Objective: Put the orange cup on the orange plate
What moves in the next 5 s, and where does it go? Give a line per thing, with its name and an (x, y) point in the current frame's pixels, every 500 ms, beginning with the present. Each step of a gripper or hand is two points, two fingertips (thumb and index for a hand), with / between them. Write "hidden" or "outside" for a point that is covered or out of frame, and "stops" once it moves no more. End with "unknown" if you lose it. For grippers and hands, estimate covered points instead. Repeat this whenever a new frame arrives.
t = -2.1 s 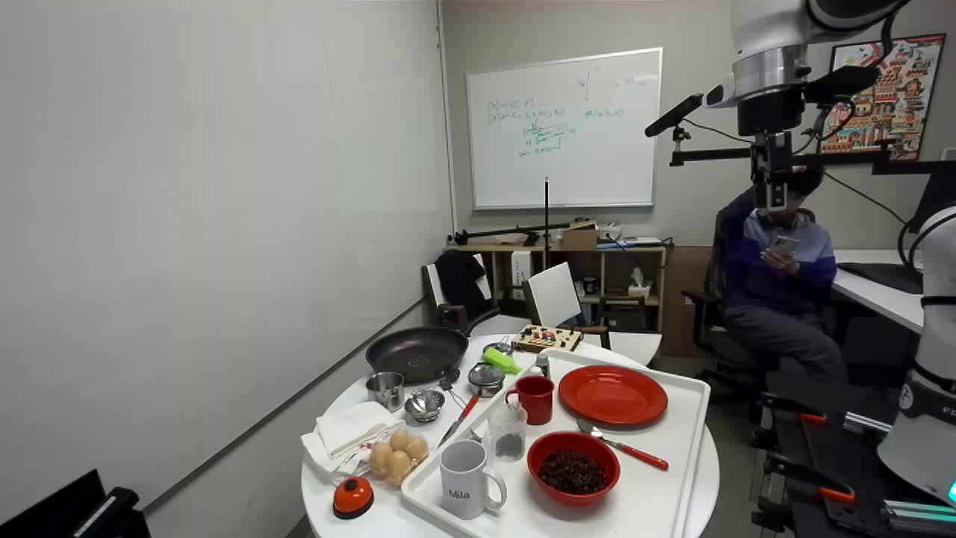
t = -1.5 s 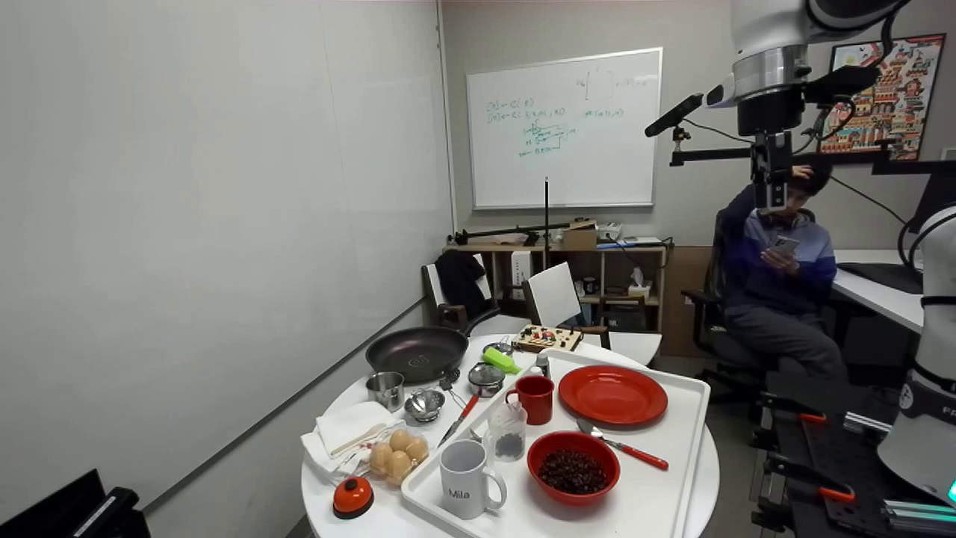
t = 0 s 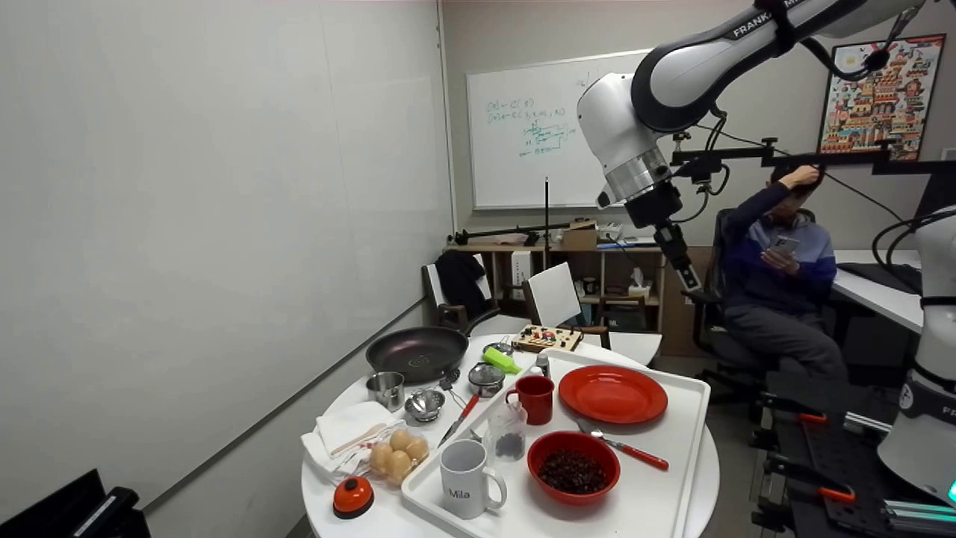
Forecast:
gripper: (688, 276)/(693, 289) (653, 282)/(638, 293) (630, 282)/(605, 293) (627, 287)/(601, 300) (608, 290)/(581, 304) (610, 307)/(583, 323) (612, 314)/(585, 329) (599, 310)/(571, 324) (584, 312)/(556, 325) (582, 338)/(552, 350) (578, 351)/(546, 360)

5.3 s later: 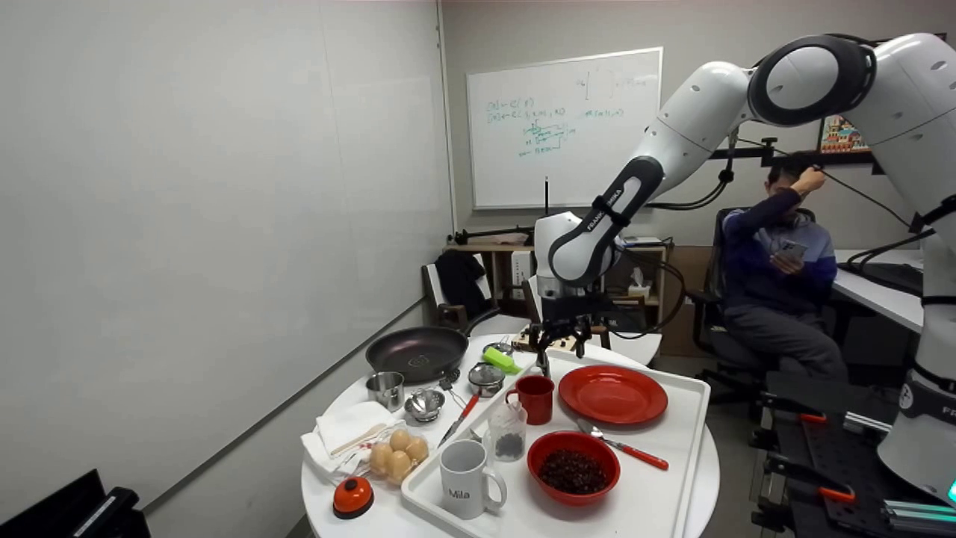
orange-red cup: (533, 399) (533, 399) (533, 399) (537, 399) (542, 397) (539, 388) (525, 363) (533, 339) (563, 341) (590, 353) (598, 369)
human hand on the left: (814, 184)/(820, 170) (811, 196)/(820, 186) (771, 216)/(772, 205) (790, 268)/(800, 270) (789, 281)/(801, 287) stops
human hand on the right: (792, 253)/(774, 256) (795, 251)/(778, 254) (797, 247)/(782, 249) (795, 232)/(775, 235) (799, 224)/(778, 229) stops
gripper: (578, 357)/(545, 365) (577, 361)/(545, 370) (574, 371)/(543, 382) (582, 379)/(552, 391) (570, 382)/(558, 387) (559, 379)/(556, 380) (540, 348)/(537, 349) (549, 325)/(546, 325) (578, 328)/(575, 328) (605, 340)/(603, 340) (614, 356)/(611, 356)

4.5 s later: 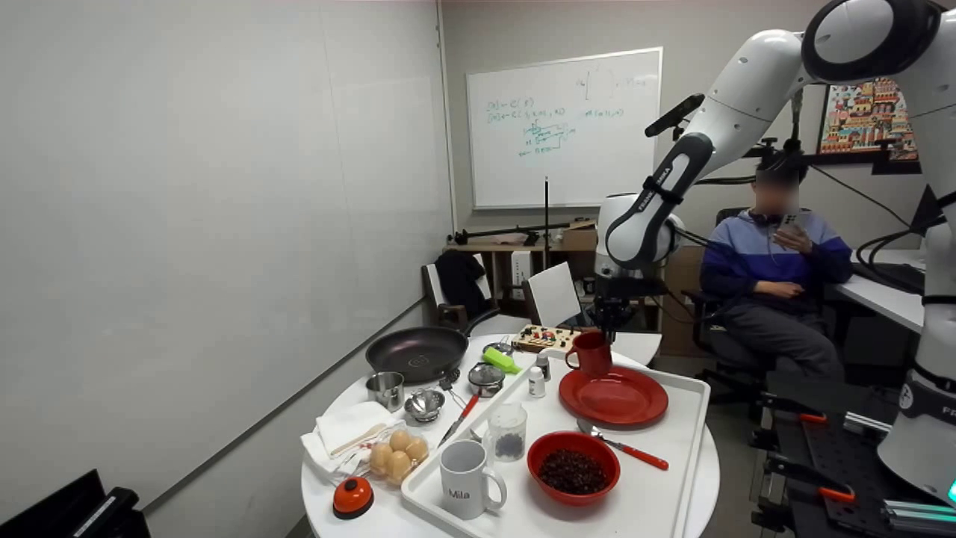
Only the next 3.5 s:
orange-red cup: (592, 354) (598, 370) (597, 383) (611, 385) stops
gripper: (607, 342)/(605, 342) (613, 357)/(611, 357) (614, 376)/(612, 376) (629, 375)/(626, 375) (635, 375)/(615, 373) (635, 344)/(605, 343) (638, 290)/(615, 299) (623, 258)/(605, 267)

